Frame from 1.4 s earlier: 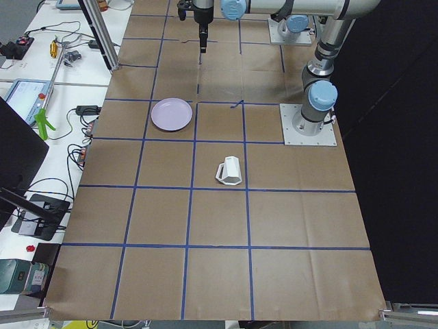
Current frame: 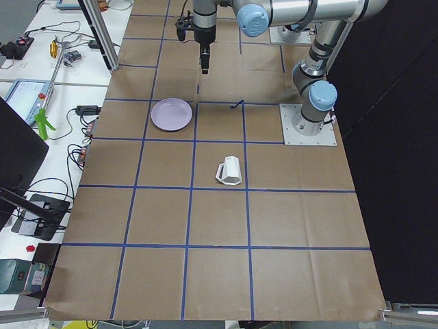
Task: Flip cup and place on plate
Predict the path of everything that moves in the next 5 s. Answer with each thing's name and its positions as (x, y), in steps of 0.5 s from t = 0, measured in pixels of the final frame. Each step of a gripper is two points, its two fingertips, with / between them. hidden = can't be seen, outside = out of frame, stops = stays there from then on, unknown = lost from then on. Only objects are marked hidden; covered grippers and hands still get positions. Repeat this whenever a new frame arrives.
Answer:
white faceted cup: (230, 171) (230, 171) (230, 171) (230, 171) (230, 171) (230, 171) (230, 171) (230, 170) (229, 170) (230, 165) (226, 150)
black robot gripper: (205, 74)/(205, 70) (221, 117)/(221, 112) (236, 161)/(237, 154) (237, 167)/(238, 158) (237, 170)/(238, 160) (236, 172)/(237, 161) (235, 172)/(236, 161) (233, 172)/(234, 162) (232, 171)/(232, 165) (232, 166)/(232, 162) (228, 150)/(228, 146)

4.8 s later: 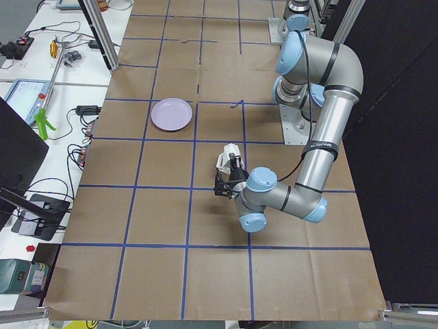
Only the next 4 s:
white faceted cup: (230, 158) (218, 135) (205, 111) (188, 95) (171, 79) (166, 88) (166, 105) (166, 108) (166, 108)
black robot gripper: (232, 158)/(232, 154) (220, 135)/(220, 131) (208, 112)/(208, 108) (190, 92)/(191, 88) (172, 71)/(173, 69) (168, 81)/(169, 77) (168, 98)/(169, 96) (170, 94)/(171, 90) (173, 85)/(174, 79)

